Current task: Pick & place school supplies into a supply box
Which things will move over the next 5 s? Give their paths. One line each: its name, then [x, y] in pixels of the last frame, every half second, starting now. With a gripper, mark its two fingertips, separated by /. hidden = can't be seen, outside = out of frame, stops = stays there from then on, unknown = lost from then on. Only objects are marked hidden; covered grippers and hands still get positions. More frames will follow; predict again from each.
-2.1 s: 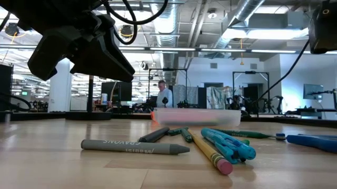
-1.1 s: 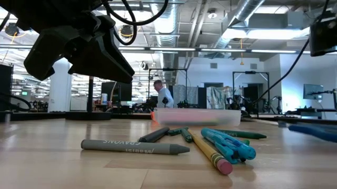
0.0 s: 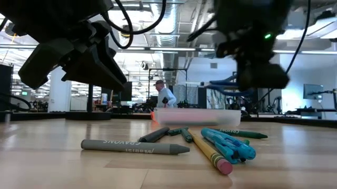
blue-handled scissors: [220, 87] [203, 98] [199, 102] [197, 105] [196, 114] stops
robot's left gripper: [125, 82]/[123, 88] [118, 89]/[116, 95] [112, 96]/[109, 101] [112, 96]/[109, 101] [112, 96]/[109, 101] [112, 97]/[109, 102] [119, 90]/[111, 93] [123, 95]/[111, 95] [123, 128]/[110, 132] [118, 150]/[106, 155] [92, 172]/[91, 173]
robot's right gripper: [239, 90]/[238, 86] [223, 98]/[221, 95] [216, 99]/[213, 97] [218, 105]/[215, 102] [222, 107]/[218, 102] [223, 89]/[219, 82] [252, 58]/[246, 54] [291, 53]/[279, 52] [299, 45]/[286, 45] [298, 45]/[285, 45] [299, 54]/[286, 54]

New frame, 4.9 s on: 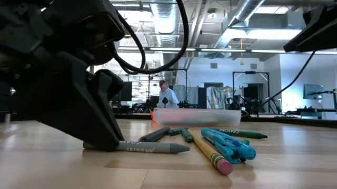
gray crayon: [136, 147] [100, 147] [73, 147] [91, 129] [119, 107] [148, 86] [163, 86] [175, 91] hidden hidden hidden
robot's left gripper: [100, 166]/[97, 168] [66, 165]/[62, 167] [37, 155]/[32, 156] [47, 153]/[44, 153] [65, 145]/[65, 145] [125, 89]/[125, 89] [176, 88]/[176, 88] [178, 93]/[178, 93] [177, 94]/[178, 95] [174, 94]/[174, 95] [154, 75]/[152, 78]
robot's right gripper: [299, 50]/[286, 50] [299, 60]/[287, 60] [302, 80]/[289, 76] [300, 79]/[289, 76] [300, 79]/[289, 76] [300, 79]/[289, 76] [300, 79]/[289, 76] [300, 79]/[289, 76] [300, 79]/[289, 76] [279, 74]/[272, 74] [254, 76]/[250, 79]

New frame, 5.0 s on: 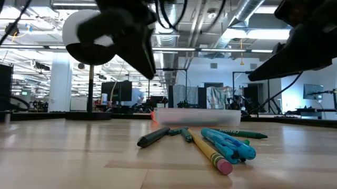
green crayon: [239, 134] [239, 134] [239, 134] [239, 134] [239, 134] [239, 133] [239, 132] [252, 132] [249, 132] [240, 114] [215, 107]
robot's left gripper: [154, 75]/[152, 78] [120, 65]/[120, 70] [123, 52]/[124, 56] outside [134, 40]/[136, 39] [126, 52]/[127, 51] [126, 52]/[127, 51] [126, 54]/[127, 53] stops
robot's right gripper: [254, 76]/[250, 79] [232, 95]/[230, 96] [219, 99]/[219, 100] [225, 102]/[224, 102] [227, 106]/[227, 107] [222, 134]/[222, 132] [243, 144]/[242, 143] [255, 135]/[254, 135] [251, 133]/[250, 133] [240, 114]/[240, 114] [202, 95]/[202, 95]

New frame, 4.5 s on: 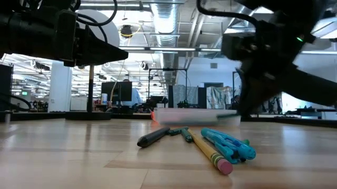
green crayon: [240, 114] [215, 107] [191, 100] hidden hidden hidden hidden hidden hidden hidden hidden
robot's left gripper: [125, 56]/[127, 55] [125, 56]/[127, 55] [125, 56]/[127, 55] [125, 56]/[127, 56] [125, 59]/[127, 58] [126, 62]/[126, 61] [162, 81]/[162, 81] [174, 74]/[176, 72] [163, 83]/[166, 79] [156, 92]/[166, 84] [155, 115]/[164, 112]
robot's right gripper: [240, 114]/[240, 114] [202, 95]/[202, 95] [191, 100]/[191, 99] [191, 101]/[191, 98] [195, 103]/[194, 98] [215, 71]/[214, 69] [255, 49]/[251, 50] [264, 46]/[259, 47] [262, 67]/[257, 66] [262, 72]/[256, 70] [261, 69]/[256, 68]

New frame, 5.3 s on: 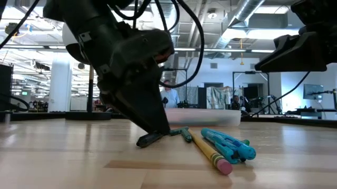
black pen: [153, 136] [137, 134] [127, 133] [117, 132] [114, 130] [117, 129] [121, 129] [117, 118] [136, 95] [176, 91] [180, 100]
robot's left gripper: [156, 134]/[166, 134] [132, 143]/[139, 147] [116, 145]/[118, 152] [111, 147]/[109, 153] [110, 145]/[108, 149] [110, 144]/[110, 146] [110, 145]/[109, 146] [111, 130]/[110, 130] [141, 87]/[141, 87] [183, 96]/[184, 96] [185, 99]/[186, 99]
robot's right gripper: [261, 69]/[256, 68] [261, 70]/[256, 69] [261, 69]/[256, 69] [262, 70]/[256, 70] [262, 73]/[257, 72] [263, 74]/[258, 74] [264, 77]/[259, 77] [264, 78]/[259, 77] [264, 79]/[259, 78] [265, 81]/[260, 80] [266, 86]/[261, 84]

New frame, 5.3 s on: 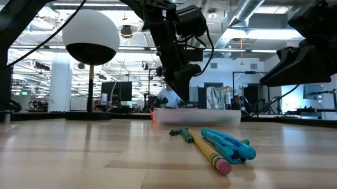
light blue pen: [230, 143] [230, 143] [230, 143] [230, 143] [230, 143] [230, 143] [236, 141] [238, 130] [241, 127] [242, 127] [249, 127]
teal pen: [223, 149] [223, 149] [223, 149] [223, 149] [223, 149] [223, 149] [231, 145] [235, 132] [239, 129] [240, 129] [245, 128]
dark green crayon: [179, 131] [179, 131] [179, 131] [179, 131] [179, 131] [179, 131] [177, 131] [168, 130] [151, 128] [139, 127] [132, 127]
dark teal crayon: [186, 135] [186, 135] [186, 135] [186, 135] [186, 135] [186, 135] [185, 135] [172, 135] [142, 134] [126, 134] [120, 133]
robot's left gripper: [184, 98]/[187, 99] [193, 77]/[195, 79] [156, 61]/[155, 65] [119, 66]/[118, 66] [105, 54]/[103, 53] [105, 55]/[102, 53] [105, 55]/[102, 54] [104, 55]/[101, 54] [105, 55]/[101, 53] [100, 71]/[98, 70] [97, 92]/[96, 92]
robot's right gripper: [266, 84]/[261, 83] [271, 74]/[263, 74] [273, 58]/[263, 61] [248, 60]/[233, 59] [197, 110]/[185, 105] [203, 110]/[192, 107] [206, 133]/[196, 129] [239, 134]/[227, 130] [232, 90]/[232, 88] [224, 125]/[227, 123] [231, 128]/[234, 125]

